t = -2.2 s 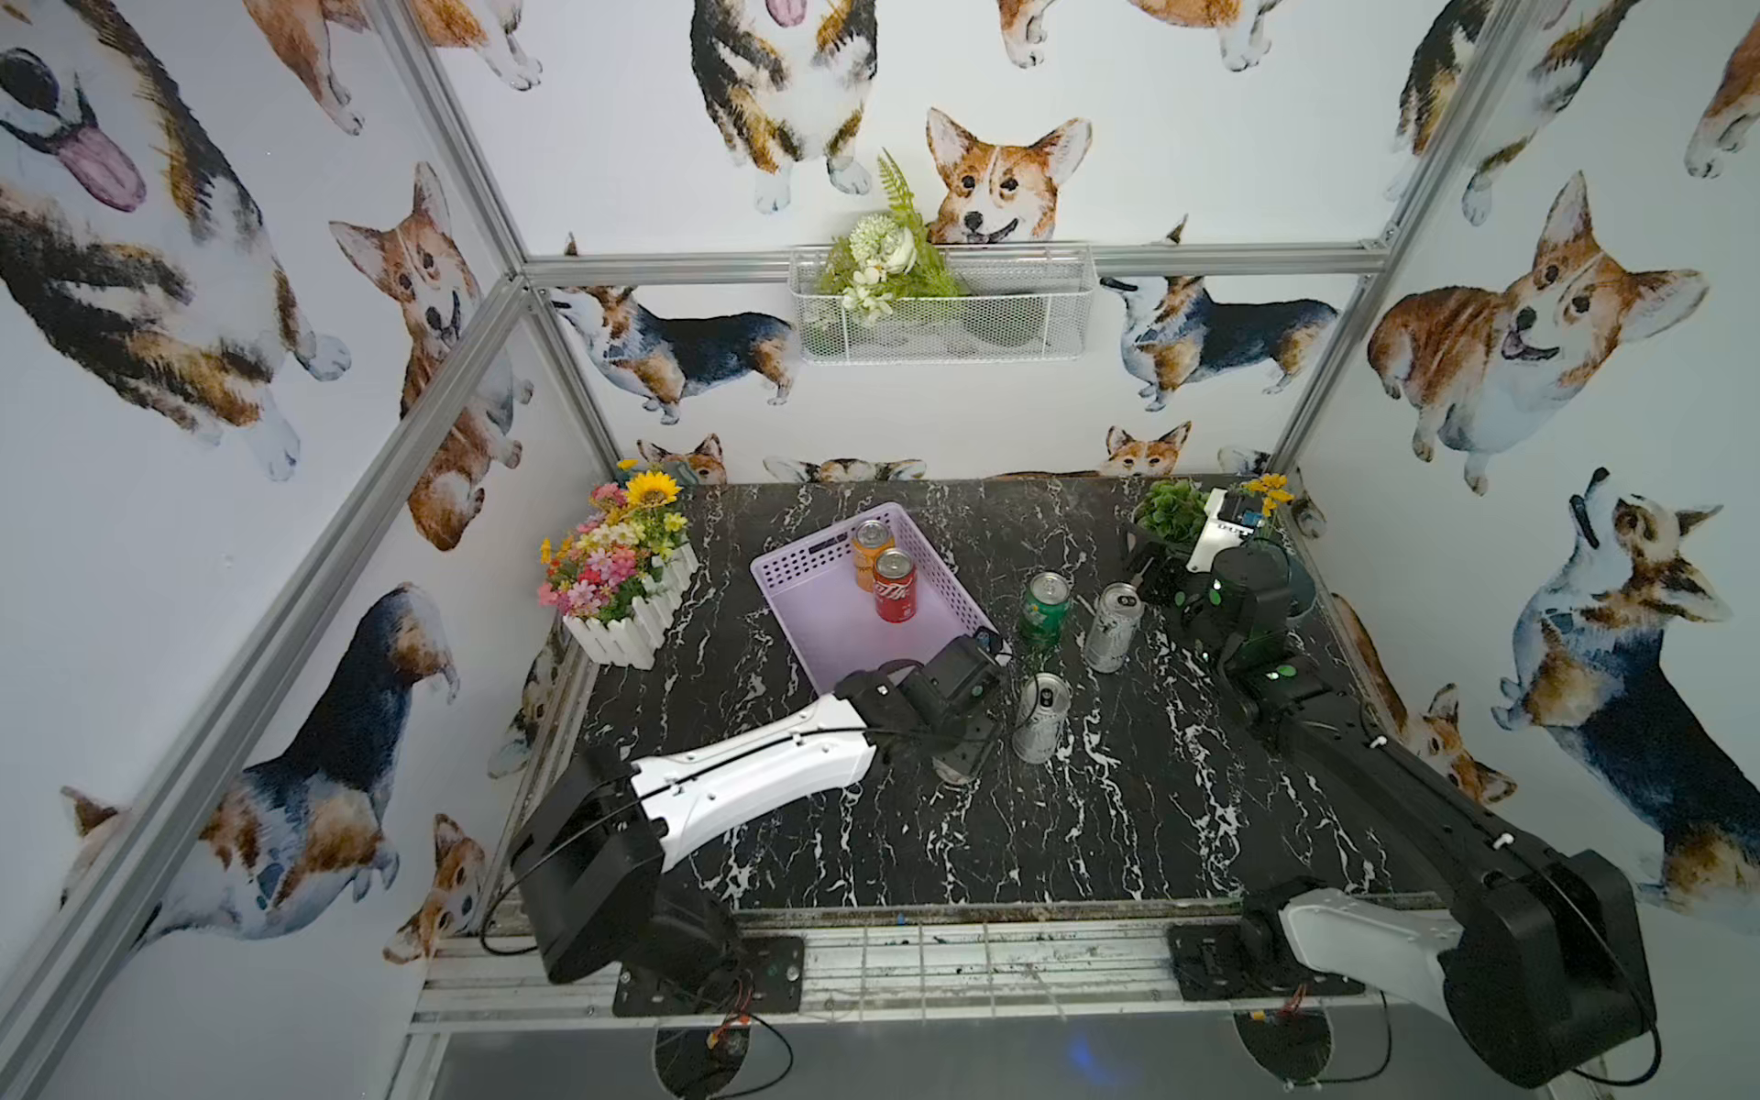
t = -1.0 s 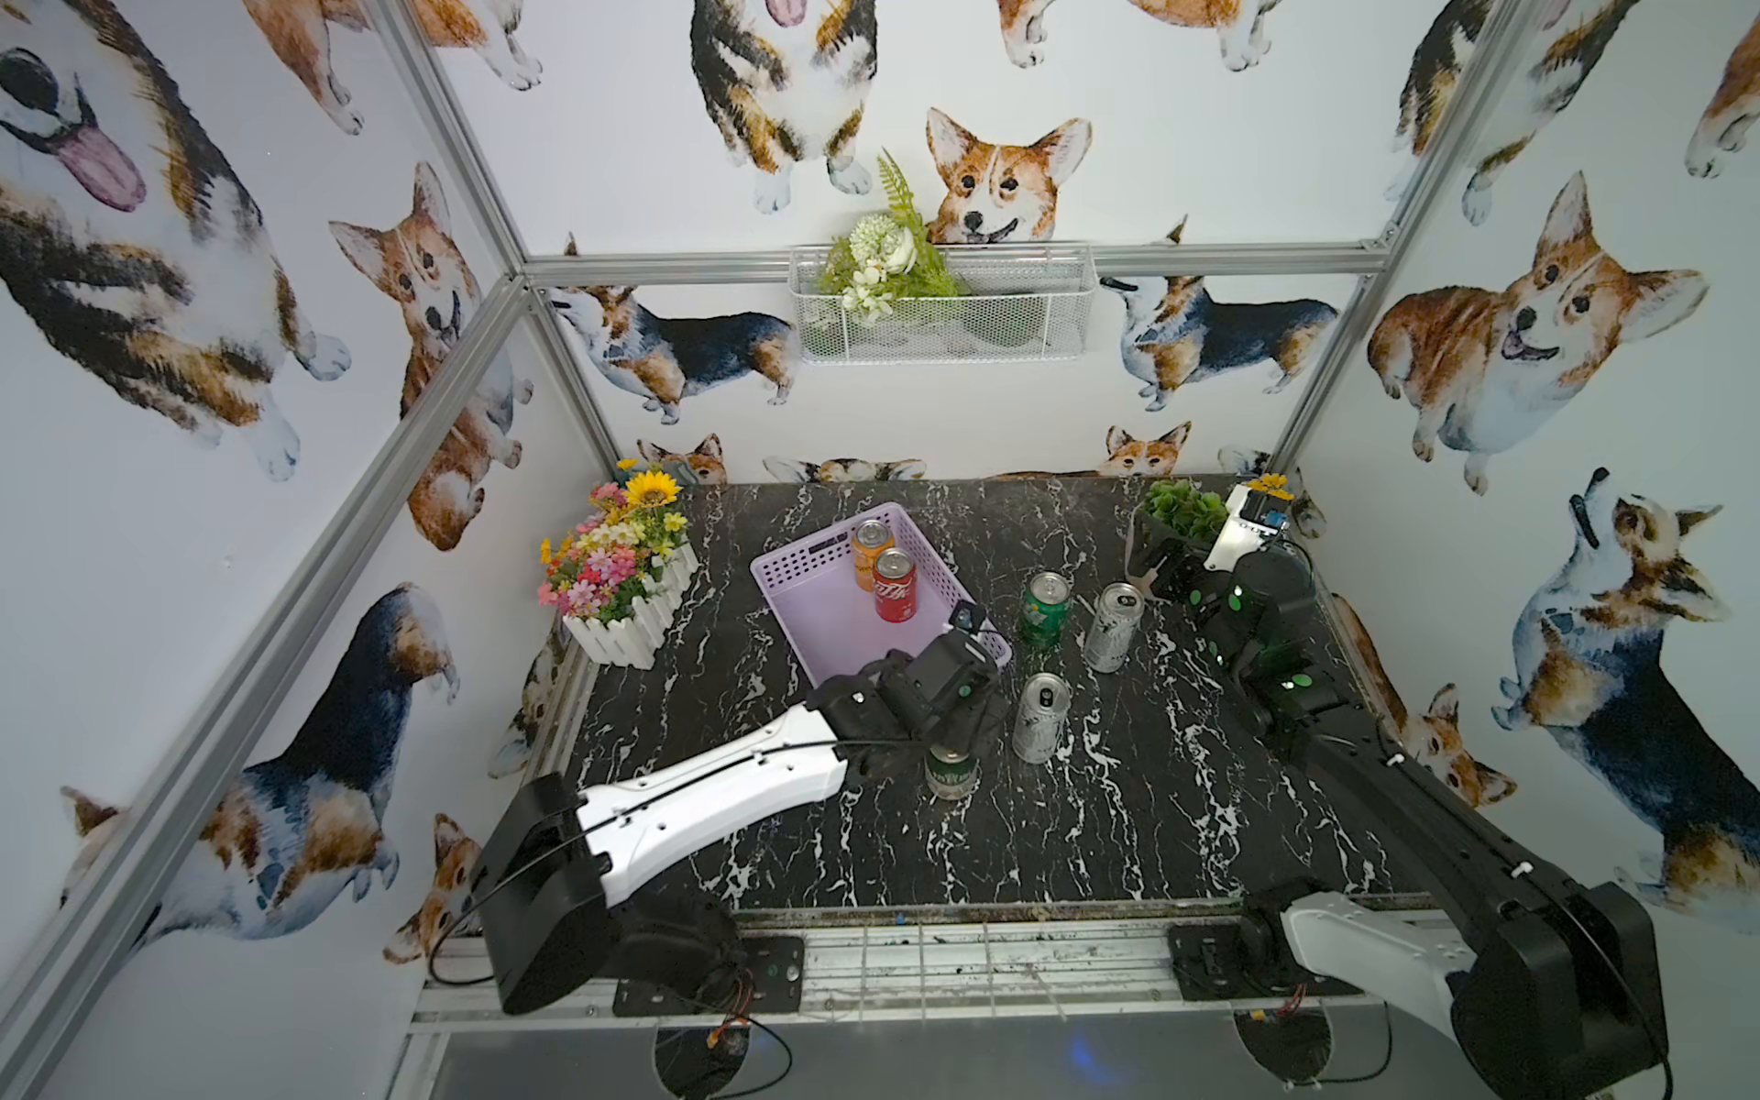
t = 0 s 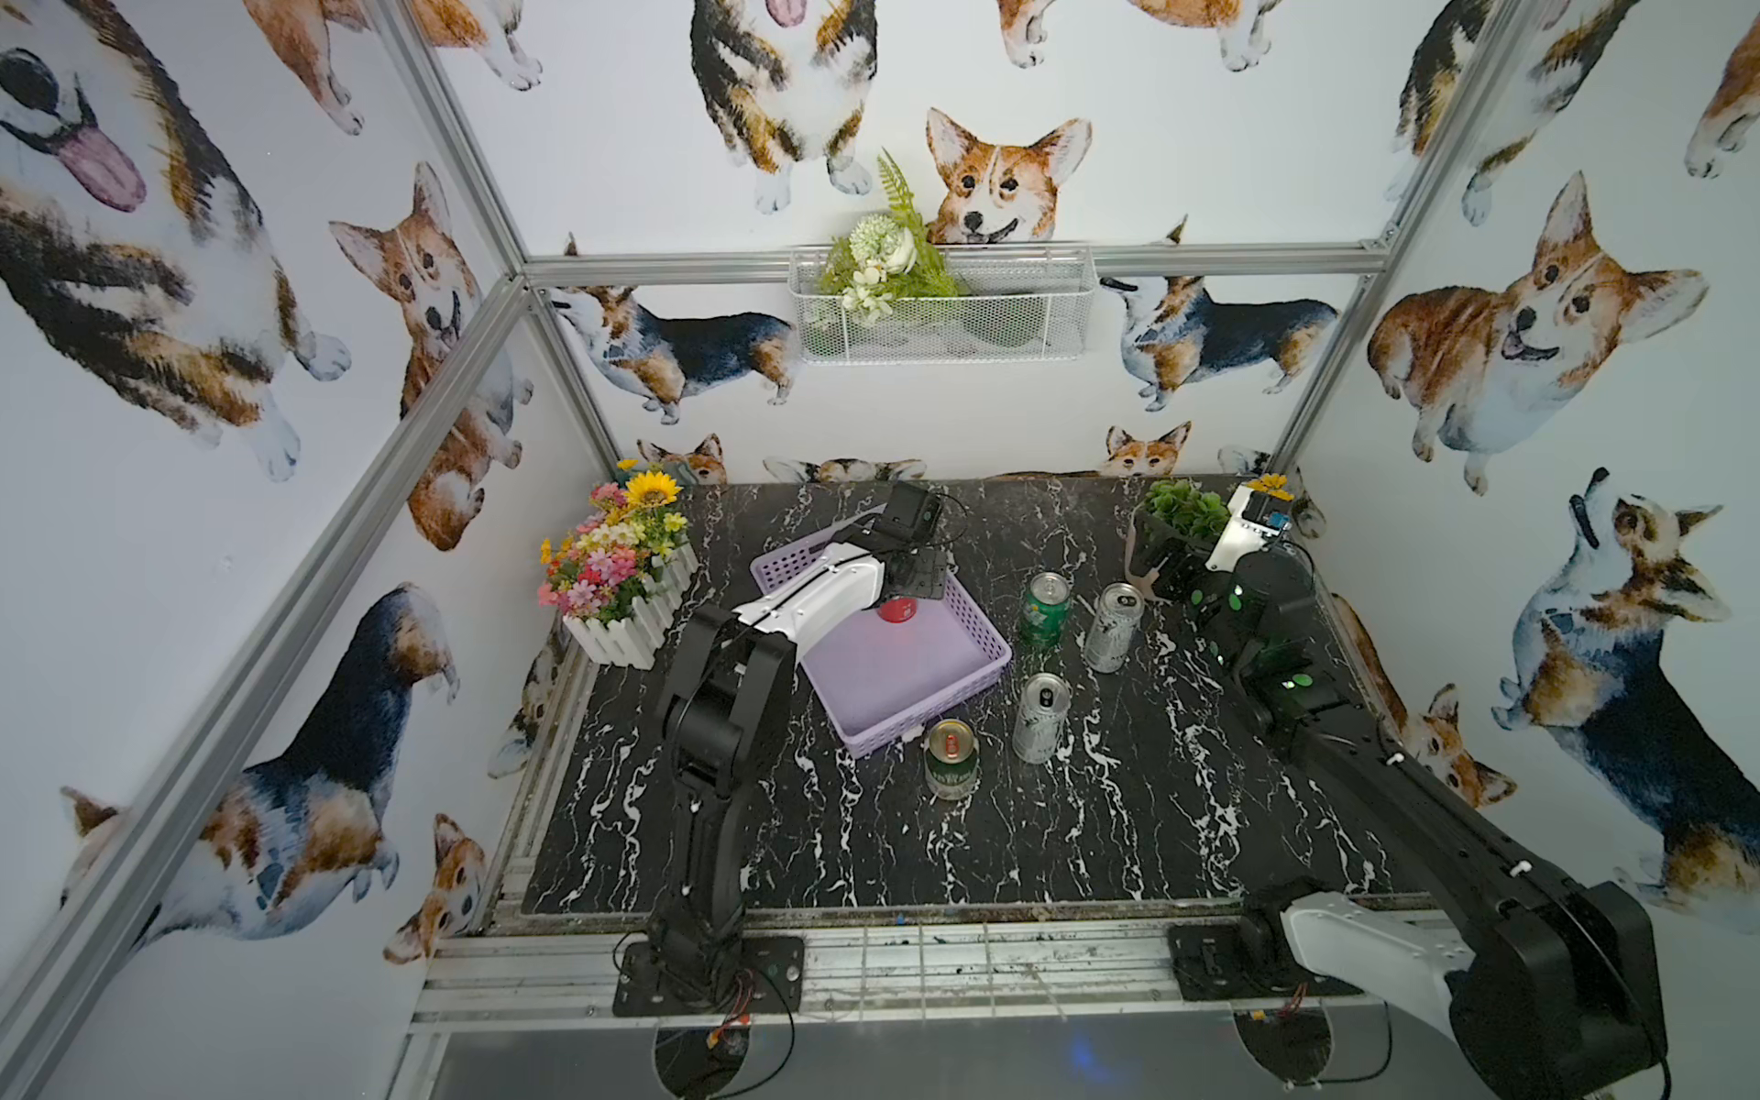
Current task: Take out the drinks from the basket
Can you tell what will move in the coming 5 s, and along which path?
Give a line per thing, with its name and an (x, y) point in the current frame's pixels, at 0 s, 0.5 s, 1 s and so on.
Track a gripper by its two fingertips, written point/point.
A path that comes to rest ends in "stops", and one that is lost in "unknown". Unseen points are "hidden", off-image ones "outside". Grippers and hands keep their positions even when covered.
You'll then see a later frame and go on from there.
red drink can: (894, 586) (897, 583) (935, 554) (1061, 650) (1122, 719) (1125, 734) stops
robot's left gripper: (873, 570)/(929, 574) (882, 566)/(920, 569) (906, 531)/(951, 537) (1066, 598)/(1111, 627) (1135, 689)/(1173, 725) (1113, 680)/(1168, 732) (1012, 561)/(1084, 590) (759, 567)/(837, 553) (753, 590)/(830, 575) stops
robot's right gripper: (1144, 517)/(1205, 535) (1144, 518)/(1205, 537) (1146, 518)/(1208, 537) (1196, 507)/(1260, 537) (1249, 522)/(1310, 567) (1252, 527)/(1313, 571) (1176, 510)/(1232, 538) (898, 505)/(947, 497) (856, 533)/(904, 520) (840, 542)/(885, 526) (847, 548)/(881, 534)

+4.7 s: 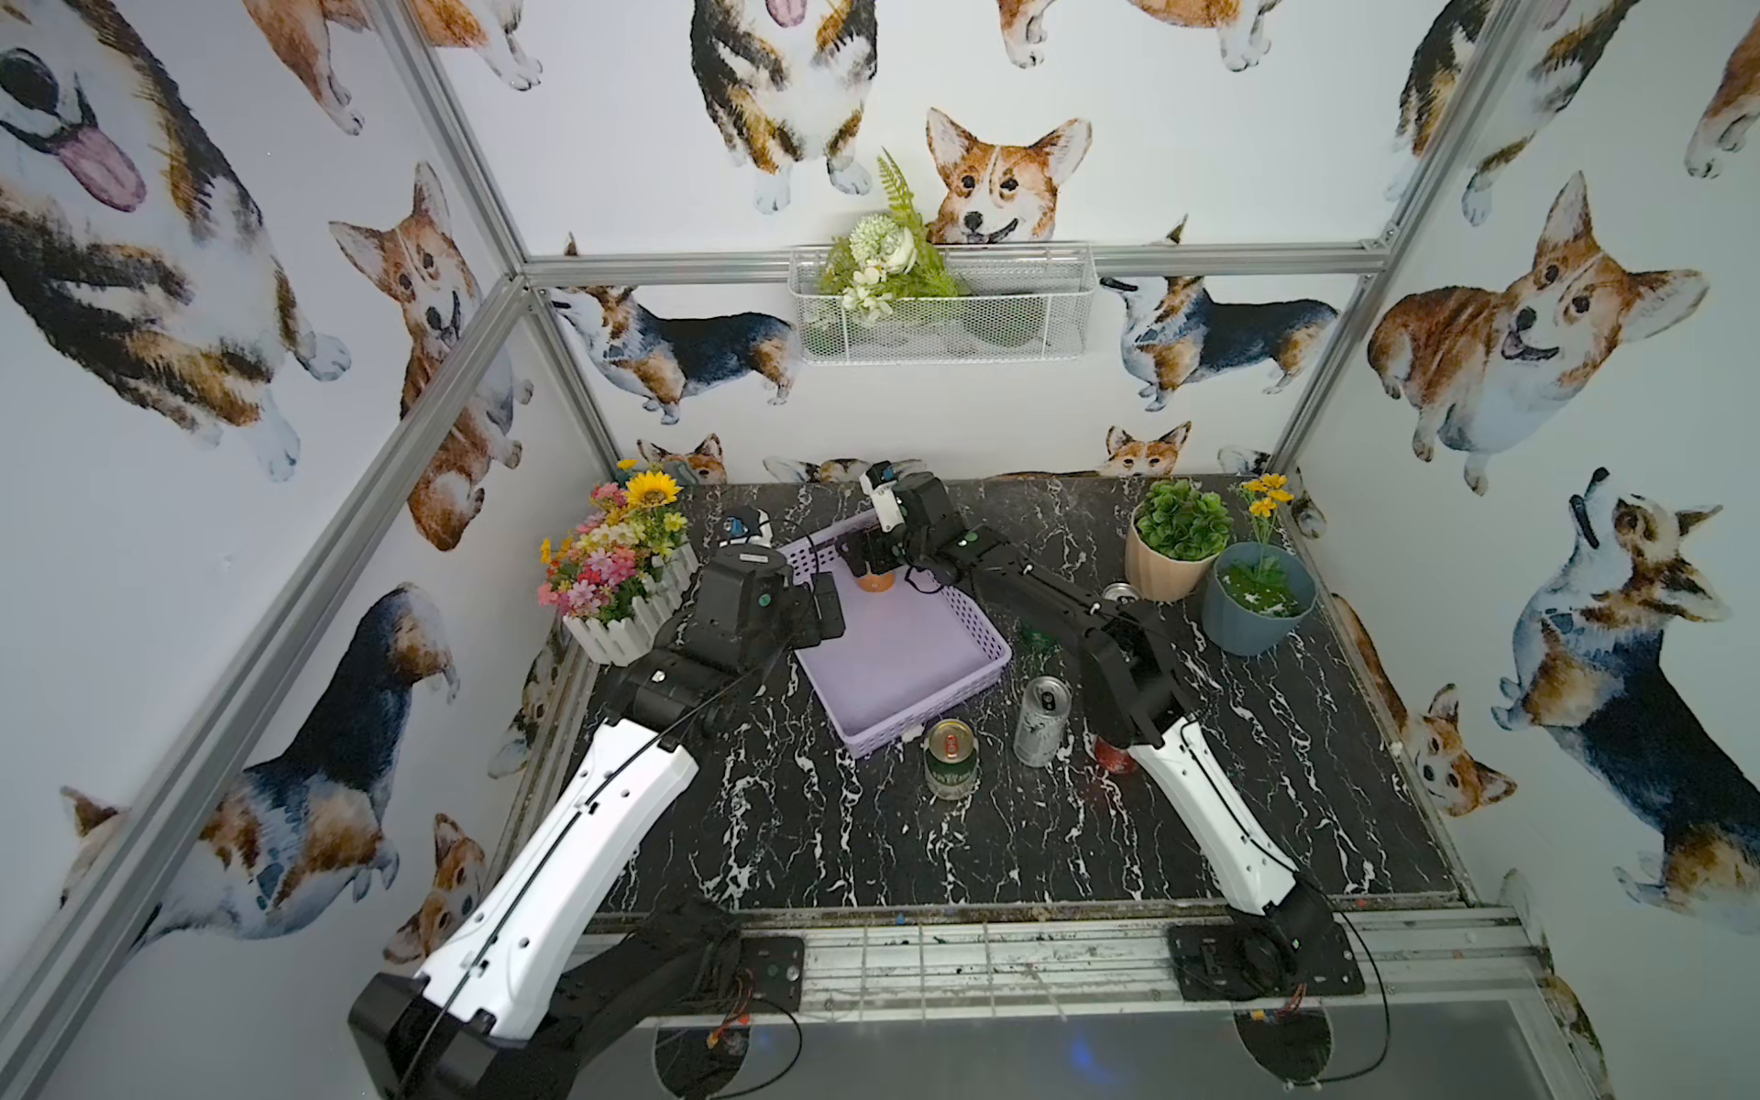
orange drink can: (872, 555) (871, 556) (880, 557) (933, 540) (988, 491) (994, 508) (1001, 544) stops
robot's left gripper: (752, 596)/(829, 582) (752, 596)/(829, 582) (750, 596)/(827, 583) (753, 596)/(829, 583) (751, 595)/(827, 582) (748, 595)/(825, 581) (746, 594)/(823, 580) (746, 595)/(823, 581) (750, 580)/(827, 567) (743, 583)/(819, 572) (696, 617)/(767, 607)
robot's right gripper: (839, 546)/(882, 529) (849, 546)/(880, 533) (852, 541)/(881, 529) (927, 504)/(959, 497) (973, 455)/(1010, 449) (977, 486)/(1013, 482) (981, 523)/(1015, 521) (972, 503)/(1027, 502) (1021, 449)/(1085, 452) (1106, 510)/(1175, 519) (1141, 526)/(1204, 545)

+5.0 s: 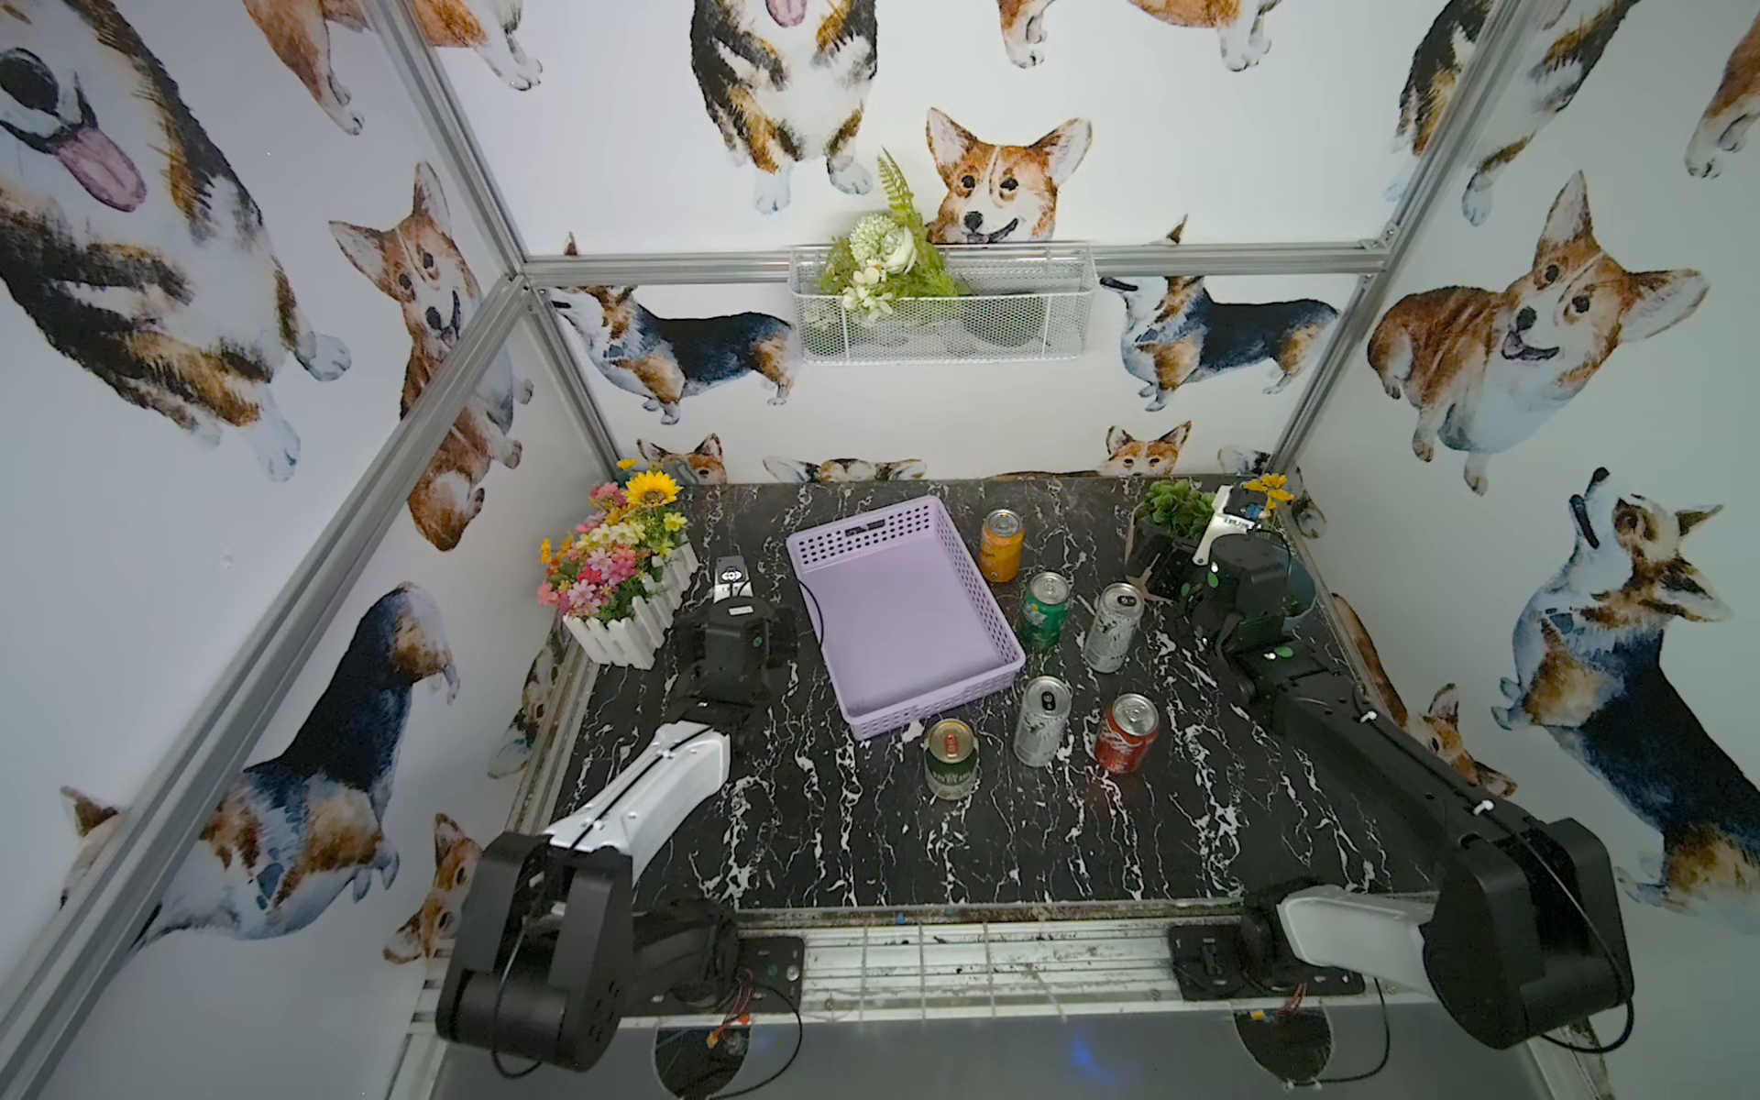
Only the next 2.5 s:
robot's left gripper: (701, 614)/(773, 605) (697, 656)/(763, 644) (704, 638)/(772, 630) stops
robot's right gripper: (1141, 525)/(1205, 544) (1146, 535)/(1211, 552) (1171, 606)/(1242, 611) (1164, 646)/(1230, 645) stops

